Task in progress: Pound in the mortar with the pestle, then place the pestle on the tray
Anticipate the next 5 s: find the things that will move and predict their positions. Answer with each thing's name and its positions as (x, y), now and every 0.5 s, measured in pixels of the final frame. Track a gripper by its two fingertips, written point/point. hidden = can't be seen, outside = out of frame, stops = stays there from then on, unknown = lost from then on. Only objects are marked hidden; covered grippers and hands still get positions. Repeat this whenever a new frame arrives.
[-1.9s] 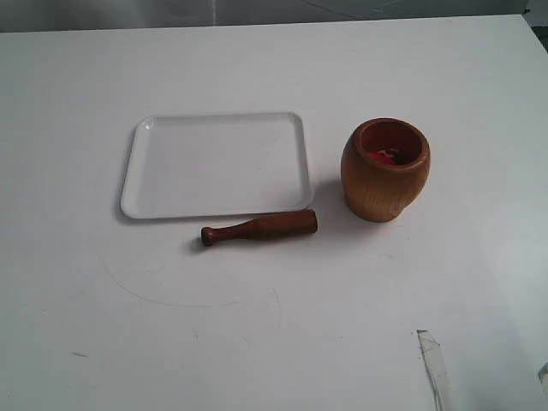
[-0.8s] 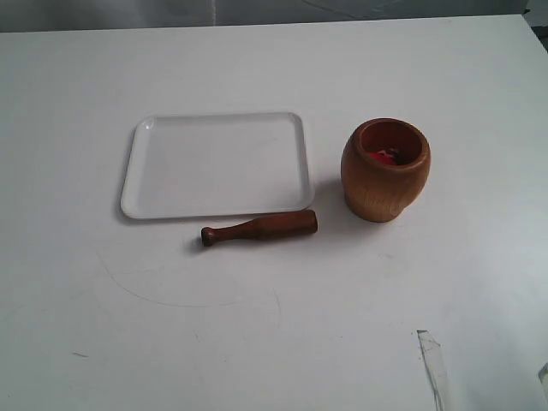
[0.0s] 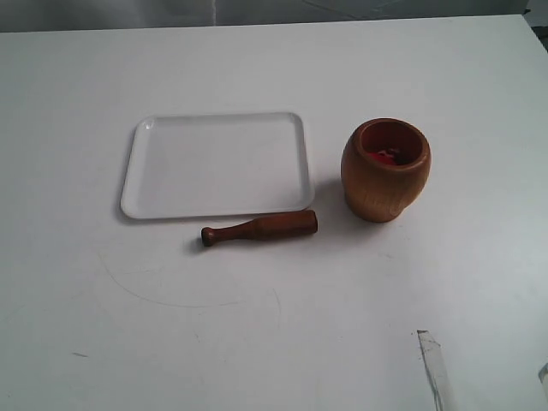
brown wooden pestle: (260, 228) (260, 228) (260, 228) (260, 228) (260, 228) (260, 228) (260, 228) (260, 228) (262, 233) (263, 244) (250, 179)
robot's right gripper: outside (518, 24)/(518, 24) (370, 99)/(370, 99) (266, 161)/(266, 161) (236, 142)/(236, 142) (313, 117)/(313, 117) (244, 199)/(244, 199) (224, 243)/(227, 221) (223, 266)/(227, 229) (225, 256)/(226, 240) (208, 220)/(212, 203)

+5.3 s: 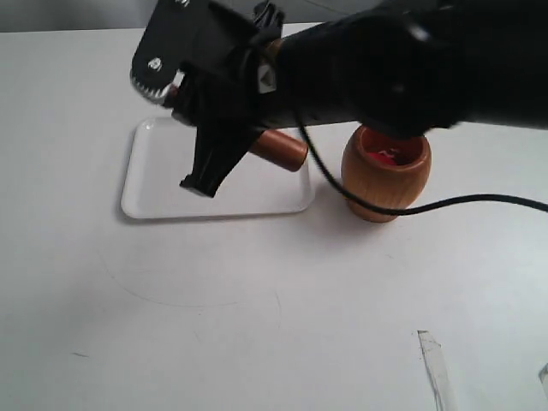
brown wooden pestle: (240, 128) (317, 104) (392, 96) (385, 110) (394, 50) (382, 118) (391, 84) (398, 61) (404, 46) (381, 77) (338, 41)
robot's right gripper: (182, 110)/(191, 90) outside (378, 48)/(398, 41) (365, 71)/(383, 64) outside (361, 80)/(379, 73) outside (359, 86)/(376, 79) outside (353, 89)/(370, 80) outside

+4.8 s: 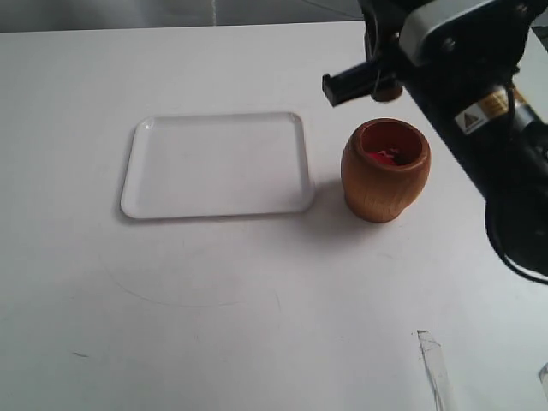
brown wooden pestle: (384, 30) (270, 58) (224, 142) (236, 158) (243, 157) (250, 154) (246, 155) (243, 157) stops
robot's right gripper: outside (239, 17)/(254, 9) (194, 115)/(207, 108) (207, 137)/(219, 129) (197, 87)/(209, 81) outside (344, 97)/(344, 97) (389, 253)/(389, 253) (401, 234)/(401, 234) outside outside

